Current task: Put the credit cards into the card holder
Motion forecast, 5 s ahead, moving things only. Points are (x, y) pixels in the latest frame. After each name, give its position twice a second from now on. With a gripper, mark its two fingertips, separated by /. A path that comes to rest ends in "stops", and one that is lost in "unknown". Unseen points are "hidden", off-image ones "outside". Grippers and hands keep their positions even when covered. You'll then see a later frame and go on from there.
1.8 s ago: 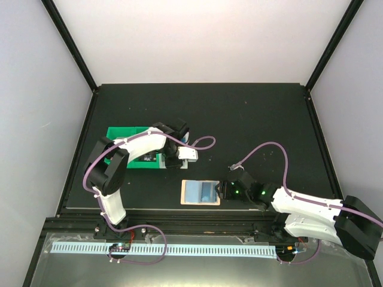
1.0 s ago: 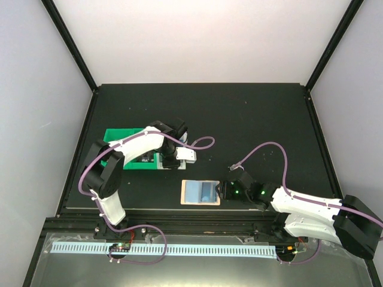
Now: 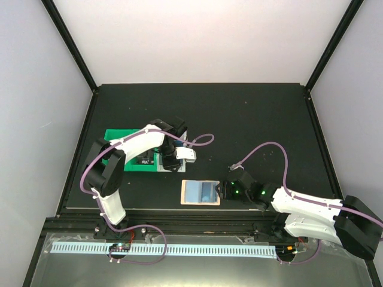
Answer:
right gripper: (217, 193)/(216, 187) (217, 193)/(216, 187) (217, 193)/(216, 187) (217, 193)/(216, 187) (217, 193)/(216, 187) (217, 193)/(216, 187) (217, 193)/(216, 187) (217, 193)/(216, 187) (213, 188)/(211, 183) (201, 178)/(200, 172) (184, 164)/(183, 158)

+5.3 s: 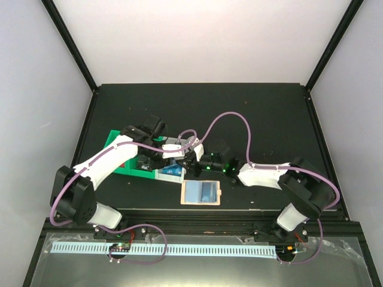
blue credit card: (172, 163) (173, 163) (173, 163) (173, 163) (174, 162) (176, 161) (176, 158) (180, 154) (186, 148) (191, 154) (204, 166)
left gripper: (168, 163)/(171, 160) (168, 163)/(171, 160) (168, 163)/(171, 160) (168, 163)/(171, 160) (169, 165)/(172, 162) (171, 165)/(173, 162) (172, 162)/(175, 159) (177, 157)/(179, 154) (185, 149)/(186, 147) (191, 154)/(191, 152) (192, 169)/(193, 167)
right gripper: (177, 163)/(177, 158) (177, 163)/(177, 157) (177, 162)/(177, 157) (177, 162)/(177, 157) (178, 161)/(178, 156) (179, 160)/(179, 155) (180, 159)/(180, 154) (185, 159)/(186, 153) (193, 158)/(198, 152) (194, 159)/(195, 156) (204, 171)/(204, 169)

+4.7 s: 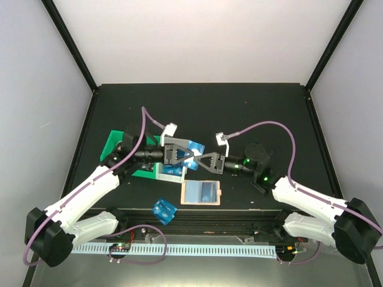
blue credit card: (193, 155) (212, 176) (207, 187) (204, 191) (202, 192) (204, 192) (204, 192) (201, 192) (200, 193) stops
left gripper: (193, 155)/(193, 154) (192, 181)/(193, 178) (187, 194)/(188, 187) (185, 198)/(188, 190) (187, 198)/(190, 190) (189, 198)/(192, 191) (190, 199)/(193, 191) (190, 199)/(193, 191) (190, 200)/(193, 193) (188, 203)/(192, 195) (184, 204)/(187, 197)
right gripper: (194, 159)/(194, 157) (212, 180)/(212, 178) (208, 190)/(208, 188) (204, 193)/(204, 192) (202, 194)/(202, 192) (205, 192)/(205, 190) (206, 192)/(206, 190) (203, 192)/(203, 190) (205, 190)/(205, 188) (204, 193)/(204, 191) (200, 197)/(200, 195)

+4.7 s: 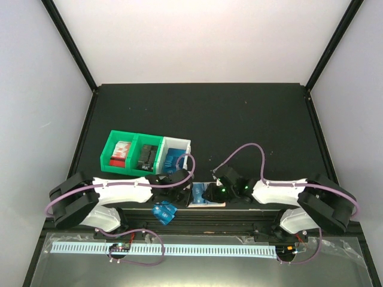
blue credit card: (166, 209) (166, 209) (166, 209) (166, 209) (166, 209) (166, 209) (166, 209) (166, 208) (166, 208) (166, 206) (167, 200)
blue credit card: (163, 213) (163, 213) (163, 213) (163, 213) (163, 213) (164, 213) (165, 212) (166, 211) (167, 210) (168, 207) (168, 202)
left gripper: (187, 204)/(190, 197) (181, 204)/(185, 198) (176, 203)/(179, 199) (165, 208)/(169, 205) (163, 207)/(167, 205) (163, 206)/(167, 204) (163, 205)/(167, 203) (164, 205)/(168, 203) (164, 205)/(169, 202) (163, 202)/(167, 200) (159, 191)/(162, 186)
right gripper: (202, 197)/(202, 194) (199, 197)/(199, 195) (196, 198)/(196, 195) (185, 205)/(185, 202) (177, 213)/(176, 209) (172, 215)/(172, 211) (170, 215)/(169, 211) (170, 214)/(170, 211) (173, 213)/(172, 210) (174, 210)/(174, 208) (175, 206)/(174, 204)

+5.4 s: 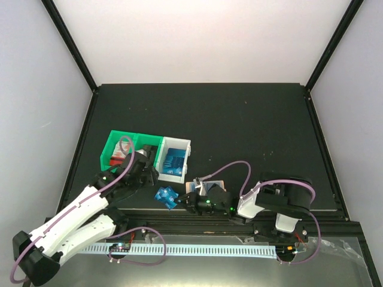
blue credit card: (167, 196) (174, 168) (178, 159) (178, 159) (184, 158) (193, 157) (198, 159) (200, 165) (199, 169) (197, 177) (199, 189)
blue credit card: (168, 198) (175, 170) (178, 161) (177, 161) (174, 161) (171, 161) (172, 164) stops
left gripper: (155, 181)/(158, 175) (158, 167)/(160, 160) (168, 158)/(170, 153) (167, 158)/(168, 155) (165, 158)/(165, 156) (167, 160)/(167, 158) (175, 165)/(176, 162) (186, 175)/(187, 172) (191, 175)/(192, 172) (194, 179)/(194, 176) (197, 189)/(197, 187)
right gripper: (174, 202)/(174, 199) (182, 174)/(182, 172) (185, 166)/(185, 164) (184, 166)/(184, 163) (189, 164)/(189, 162) (197, 163)/(197, 161) (202, 165)/(202, 163) (205, 171)/(205, 169) (210, 177)/(208, 172) (217, 182)/(215, 177) (221, 191)/(220, 185)

